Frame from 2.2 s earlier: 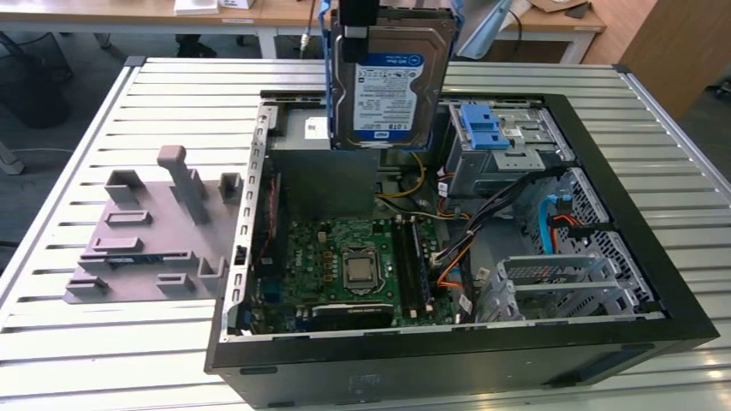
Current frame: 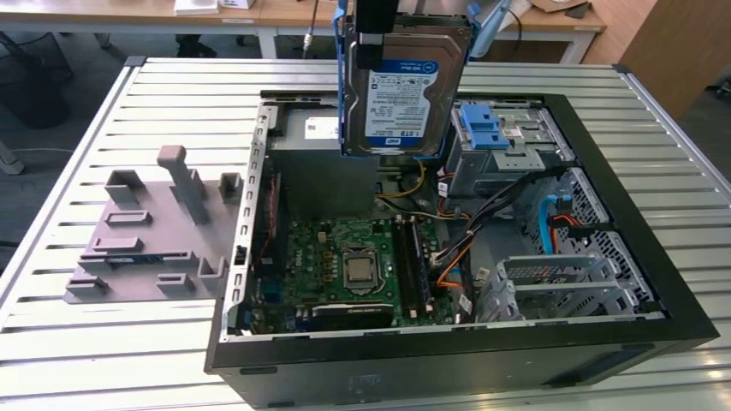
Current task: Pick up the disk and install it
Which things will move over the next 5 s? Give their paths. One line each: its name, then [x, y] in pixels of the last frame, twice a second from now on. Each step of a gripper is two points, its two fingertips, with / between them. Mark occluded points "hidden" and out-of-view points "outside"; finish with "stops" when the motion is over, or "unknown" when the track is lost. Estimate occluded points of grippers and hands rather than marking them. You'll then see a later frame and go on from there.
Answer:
hard drive in blue caddy: [401, 85] [402, 86] [403, 88] [405, 97] [408, 107] [410, 118] [422, 119] [435, 120] [449, 121] [453, 129] [457, 137]
gripper: [366, 50]/[367, 67] [366, 50]/[367, 67] [367, 54]/[368, 71] [368, 61]/[369, 79] [369, 71]/[371, 91] [371, 79]/[372, 100] [382, 81]/[383, 102] [402, 81]/[405, 102] [410, 83]/[414, 103] [412, 90]/[416, 112] [416, 99]/[421, 122]

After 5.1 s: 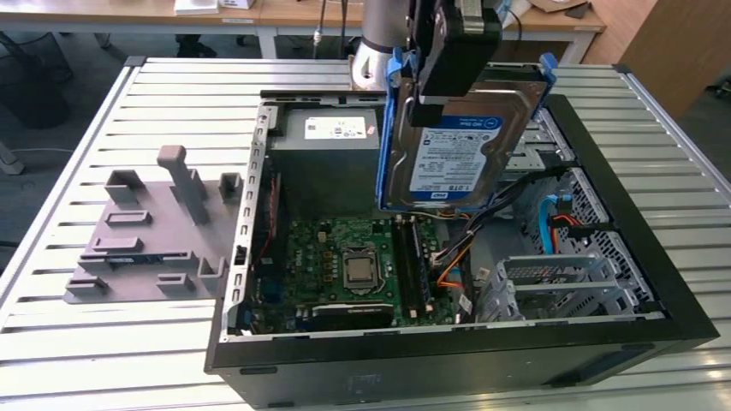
hard drive in blue caddy: [458, 138] [467, 141] [469, 142] [469, 142] [469, 142] [473, 150] [480, 158] [489, 163] [497, 172] [508, 179] [519, 184]
gripper: [418, 100]/[423, 123] [428, 102]/[433, 125] [428, 102]/[433, 125] [428, 102]/[433, 125] [428, 102]/[433, 125] [431, 111]/[436, 135] [435, 120]/[440, 145] [449, 123]/[455, 147] [454, 133]/[461, 159] [460, 143]/[468, 170] [476, 146]/[485, 173]

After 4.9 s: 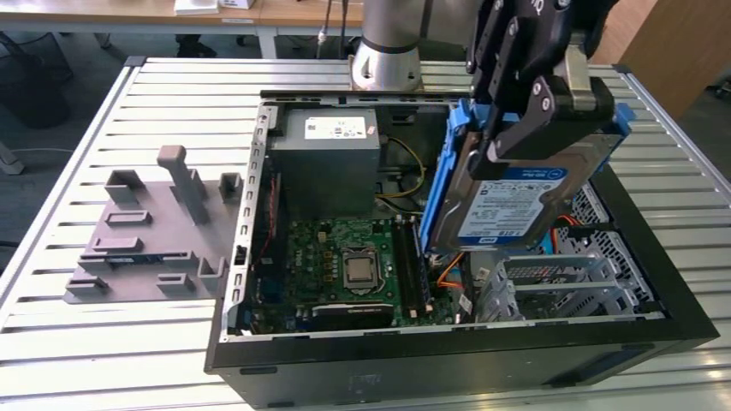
hard drive in blue caddy: [517, 184] [526, 186] [534, 190] [543, 196] [554, 200] [565, 201] [573, 201] [579, 201] [585, 202] [591, 203] [598, 205]
gripper: [473, 146]/[481, 173] [487, 149]/[496, 176] [492, 155]/[502, 182] [499, 161]/[509, 189] [511, 165]/[521, 193] [525, 167]/[537, 195] [540, 169]/[552, 197] [551, 170]/[564, 198] [552, 170]/[565, 198] [556, 172]/[570, 199] [563, 173]/[578, 201]

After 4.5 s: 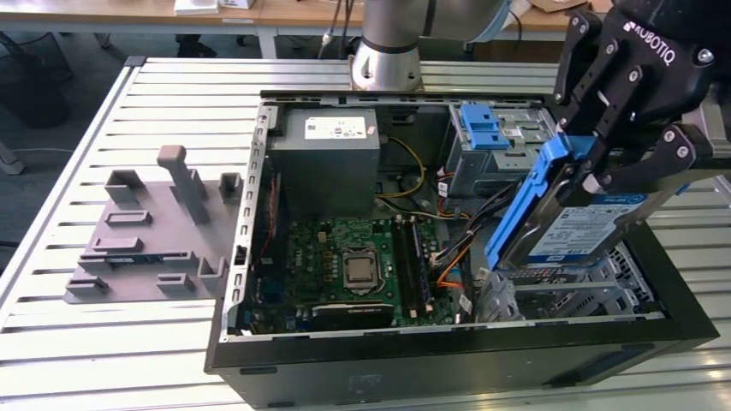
hard drive in blue caddy: [591, 203] [598, 205] [603, 206] [605, 207] [608, 209] [608, 212] [609, 213] [609, 214] [608, 216] [608, 218] [606, 222]
gripper: [556, 172]/[570, 199] [563, 173]/[578, 201] [571, 175]/[585, 202] [575, 176]/[590, 204] [577, 178]/[592, 206] [577, 181]/[592, 208] [578, 183]/[593, 210] [578, 185]/[593, 212] [579, 187]/[593, 214] stops

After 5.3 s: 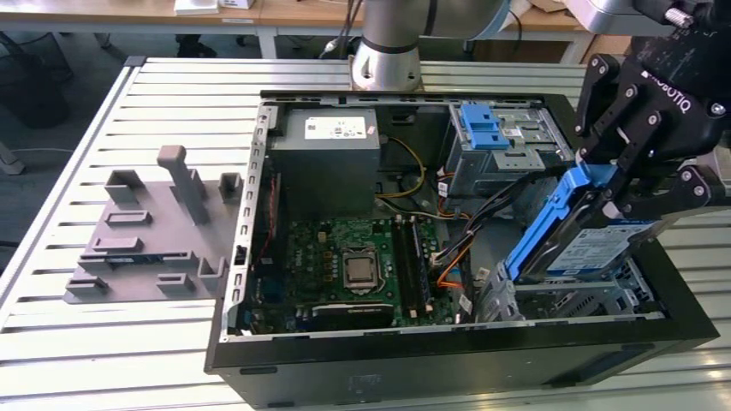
hard drive in blue caddy: [604, 224] [602, 226] [600, 227] [599, 229] [597, 232] [595, 234] [593, 236] [591, 239] [589, 242] stops
gripper: [575, 193]/[589, 220] [573, 196]/[587, 223] [572, 198]/[586, 225] [571, 199]/[585, 226] [569, 201]/[583, 228] [567, 205]/[581, 232] [566, 208]/[579, 235] [564, 211]/[577, 238] [563, 214]/[575, 241] [561, 217]/[573, 243] [559, 220]/[572, 246]

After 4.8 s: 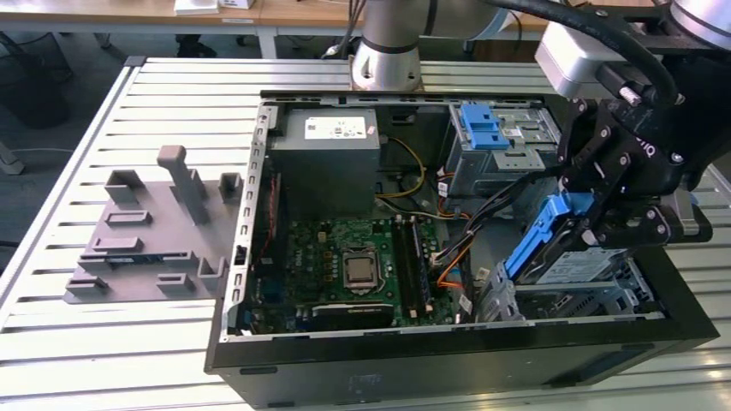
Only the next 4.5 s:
hard drive in blue caddy: [587, 245] [585, 248] [584, 250] [583, 252] [581, 254] [579, 256] [578, 257] stops
gripper: [560, 219]/[572, 245] [558, 221]/[570, 248] [557, 224]/[569, 250] [555, 226]/[567, 252] [554, 229]/[565, 255] [552, 231]/[563, 257] [551, 233]/[562, 259] [550, 234]/[561, 260] stops

